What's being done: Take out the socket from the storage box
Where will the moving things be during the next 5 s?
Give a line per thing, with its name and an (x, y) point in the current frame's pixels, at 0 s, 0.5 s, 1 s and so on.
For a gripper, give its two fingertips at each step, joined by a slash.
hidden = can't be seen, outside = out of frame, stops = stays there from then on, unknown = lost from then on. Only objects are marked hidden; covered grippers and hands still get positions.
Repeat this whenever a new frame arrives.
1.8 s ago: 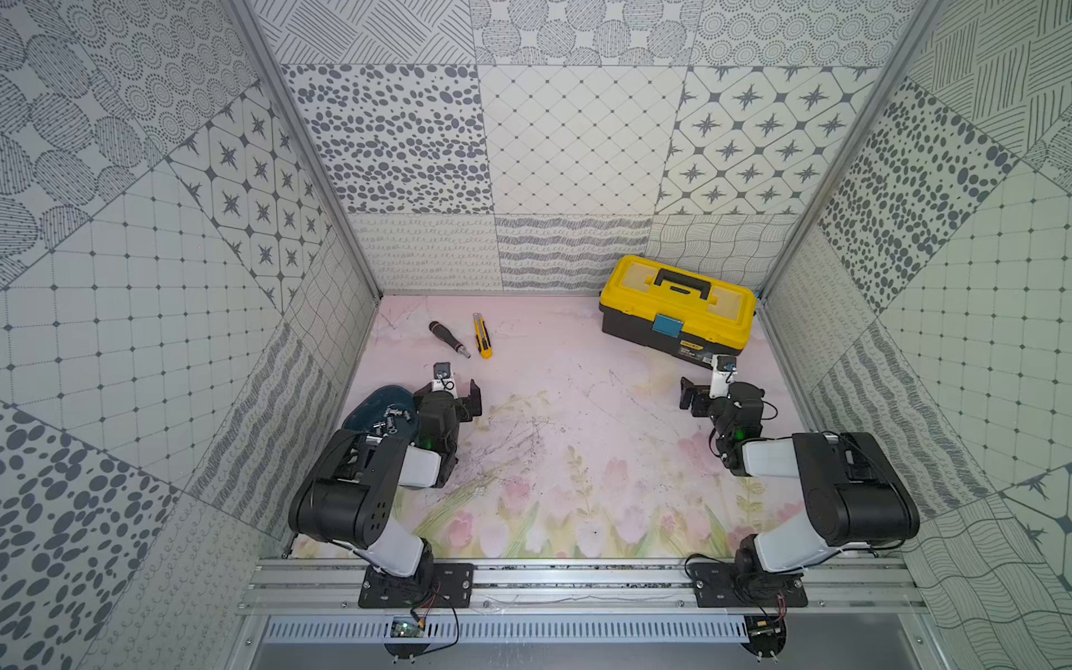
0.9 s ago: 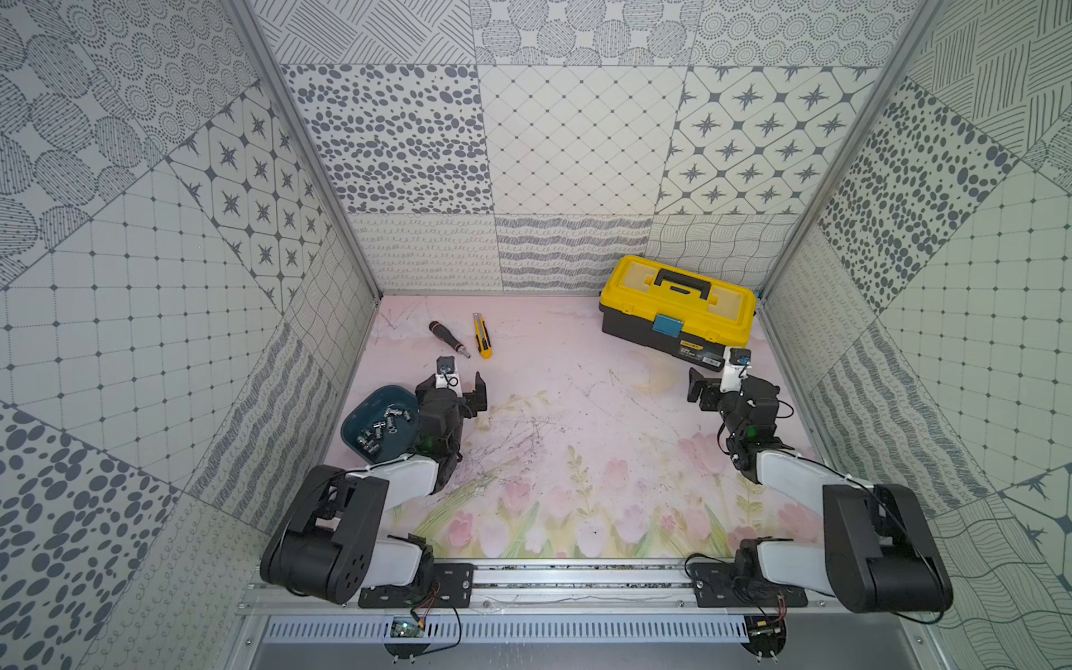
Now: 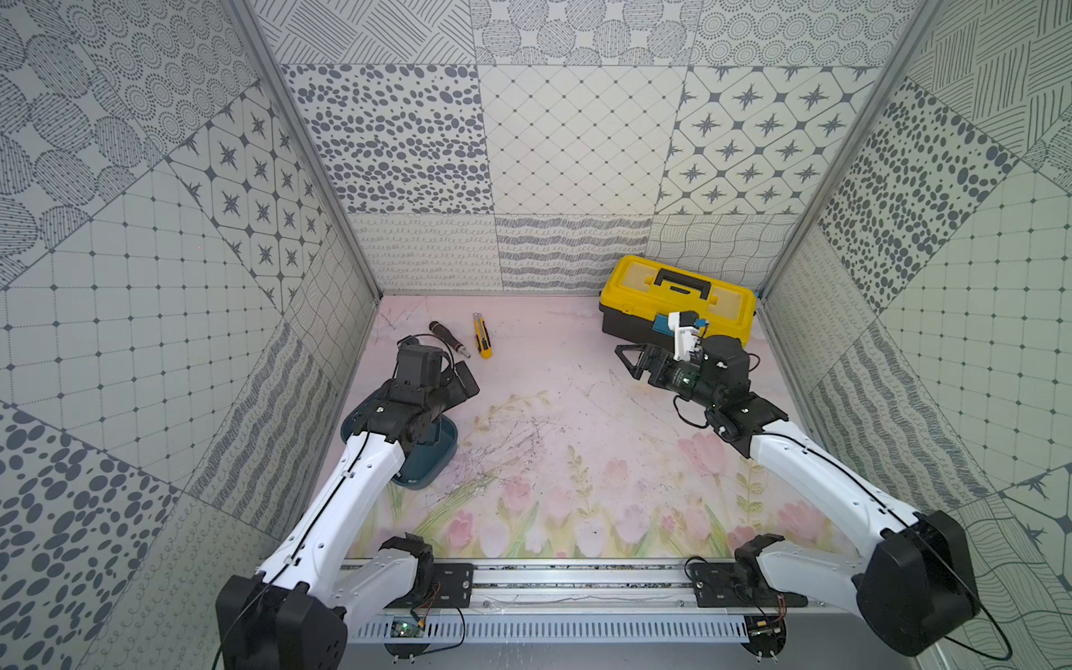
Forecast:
teal storage box: (400, 441) (405, 439) (409, 437) (414, 435) (451, 437) (487, 439) (529, 441) (541, 444) stops
robot's left gripper: (429, 391)/(467, 372) (430, 428)/(463, 407) (445, 424)/(462, 412) (463, 429)/(472, 424) (494, 439)/(501, 436) (541, 448)/(545, 447) (577, 455)/(581, 455) (598, 465)/(602, 466) (598, 475)/(601, 476) (586, 476)/(589, 478) (573, 462)/(593, 473)
robot's right gripper: (619, 348)/(641, 357) (569, 376)/(594, 381) (582, 374)/(613, 377) (594, 371)/(626, 372) (608, 373)/(640, 377) (615, 373)/(644, 379) (622, 370)/(650, 378) stops

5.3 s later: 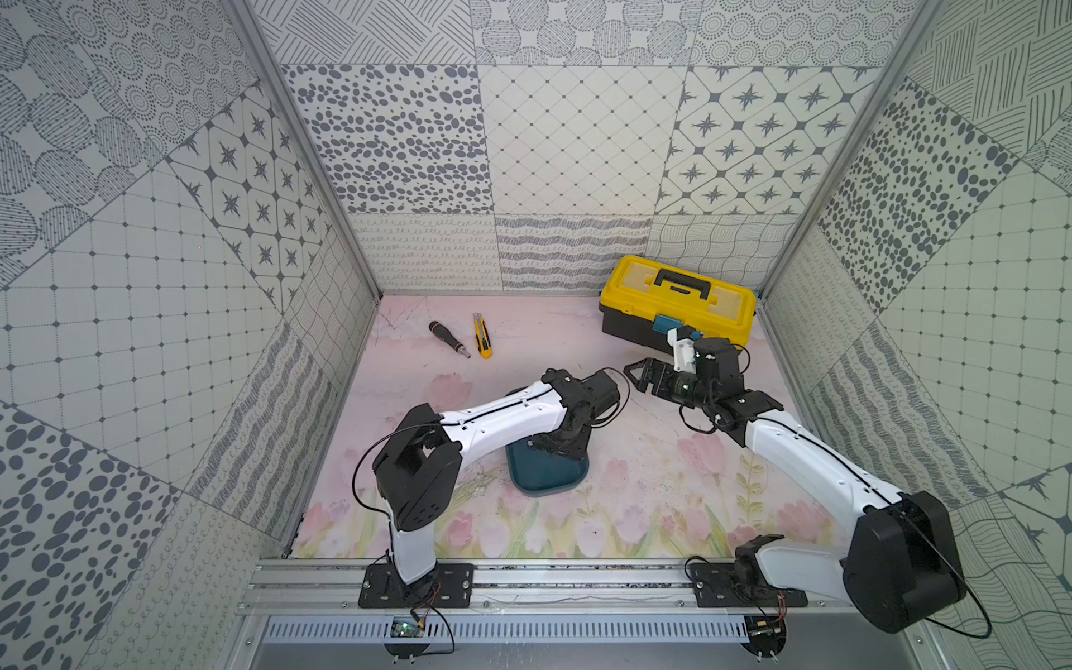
robot's left gripper: (552, 443)/(574, 450) (535, 445)/(556, 448) (540, 444)/(561, 445) (543, 439)/(562, 438) (542, 433)/(559, 431) (543, 434)/(556, 432) (544, 435)/(553, 434) (531, 403)/(541, 401) (478, 403)/(487, 399) (473, 411)/(481, 406) (471, 411)/(486, 403)
robot's right gripper: (625, 370)/(650, 380) (623, 372)/(648, 381) (621, 374)/(647, 383) (621, 374)/(647, 383) (621, 374)/(647, 383) (621, 375)/(646, 385) (621, 375)/(646, 385) (614, 378)/(639, 387) (584, 391)/(609, 395) (566, 393)/(593, 391) (557, 399)/(584, 391)

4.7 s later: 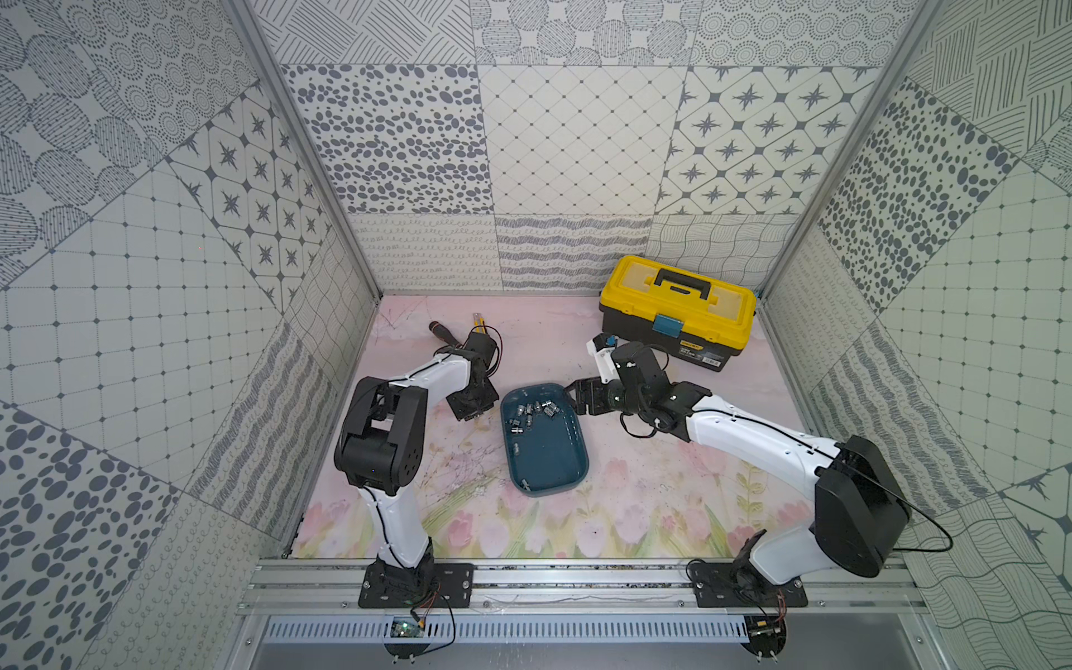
small metal socket: (474, 414) (477, 414) (481, 419) (485, 427) (490, 434) (498, 447) (502, 456) stops
robot's left gripper: (474, 411)/(483, 407) (471, 410)/(487, 401) (464, 384)/(482, 373) (461, 399)/(482, 388) (465, 438)/(485, 425) (465, 431)/(485, 417) stops
robot's right gripper: (562, 394)/(589, 389) (557, 399)/(583, 391) (538, 411)/(560, 394) (536, 420)/(553, 396) (539, 442)/(547, 415) (529, 451)/(534, 429) (521, 454)/(523, 433) (519, 436)/(520, 422) stops

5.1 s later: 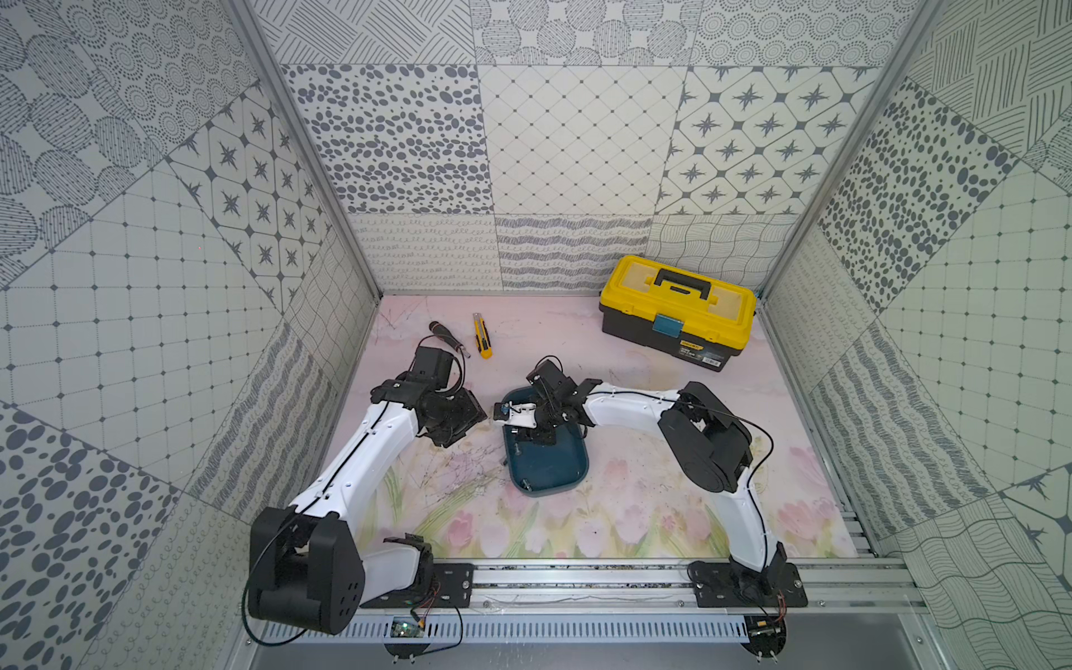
robot's left gripper: (465, 428)/(484, 413) (465, 427)/(483, 412) (463, 424)/(481, 409) (463, 422)/(481, 407) (463, 424)/(481, 409) (463, 427)/(481, 413) (462, 426)/(481, 412) (462, 423)/(480, 408) (489, 409)/(510, 399) (534, 438)/(557, 435) (543, 427)/(563, 423)
robot's right gripper: (517, 440)/(517, 428) (515, 438)/(515, 427) (515, 435)/(515, 428) (536, 414)/(538, 407) (581, 389)/(585, 384) (598, 392)/(603, 388) (598, 394)/(605, 389) (599, 396)/(613, 388) (601, 377)/(620, 369) (610, 395)/(632, 389) (613, 402)/(635, 397)

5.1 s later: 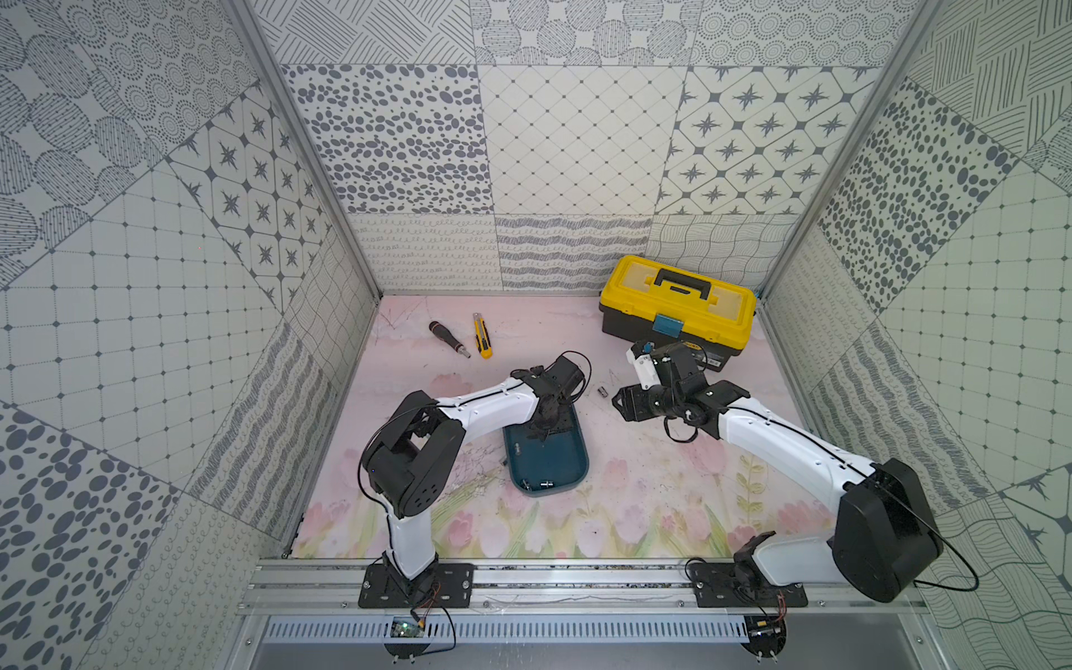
robot's left gripper: (544, 425)/(563, 421) (537, 415)/(555, 408) (539, 410)/(553, 404) (540, 410)/(552, 405) (542, 414)/(555, 408) (545, 414)/(552, 411) (549, 408)/(555, 406) (516, 385)/(522, 382) (476, 411)/(482, 406) (478, 409)/(488, 402) (476, 406)/(489, 396)
robot's right gripper: (613, 402)/(635, 397) (613, 402)/(635, 398) (614, 401)/(637, 396) (616, 400)/(639, 395) (616, 400)/(640, 395) (617, 401)/(641, 396) (618, 402)/(641, 397) (616, 403)/(638, 398) (609, 397)/(631, 391) (604, 400)/(625, 393) (591, 402)/(612, 394)

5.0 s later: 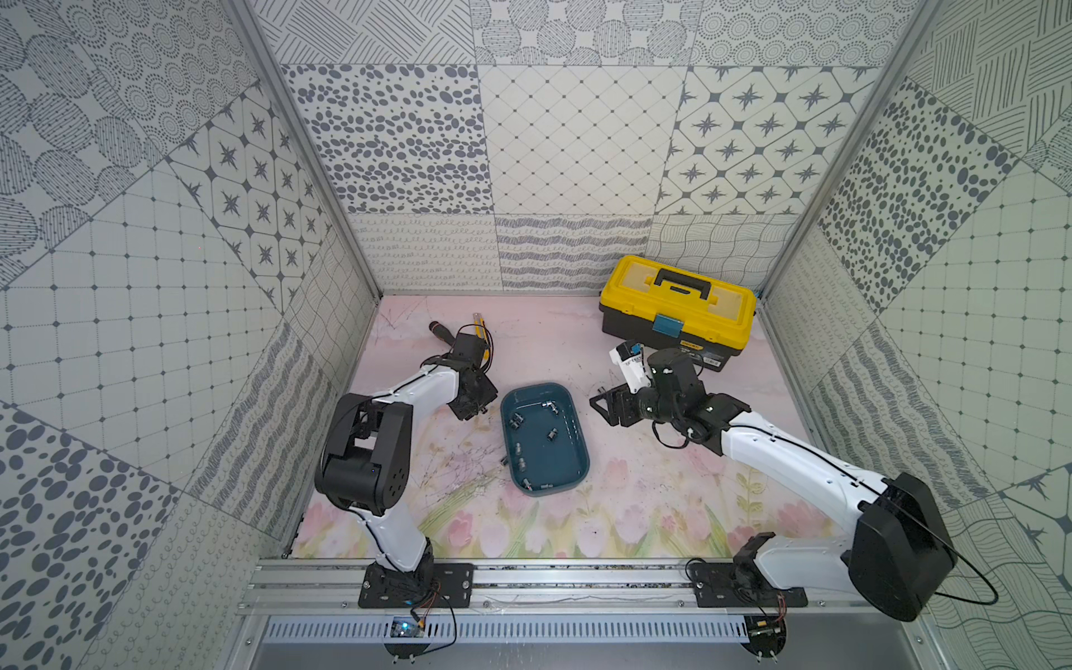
small metal socket: (482, 409) (479, 409) (474, 412) (467, 419) (465, 420) (463, 420) (462, 420) (462, 420) (462, 420) (462, 420) hidden
robot's left gripper: (476, 405)/(489, 396) (470, 394)/(484, 383) (456, 391)/(471, 378) (453, 425)/(468, 411) (458, 430)/(472, 415) (458, 420)/(471, 408) (457, 419)/(469, 407) (454, 416)/(467, 404) (449, 411)/(463, 398) (450, 406)/(465, 392) (482, 398)/(500, 386)
robot's right gripper: (590, 403)/(611, 394) (552, 419)/(573, 406) (532, 427)/(552, 412) (521, 429)/(540, 414) (515, 429)/(533, 413) (515, 428)/(531, 413) (513, 429)/(529, 414) (514, 420)/(526, 409) (518, 418)/(528, 410) (522, 416)/(527, 411) (547, 399)/(552, 393)

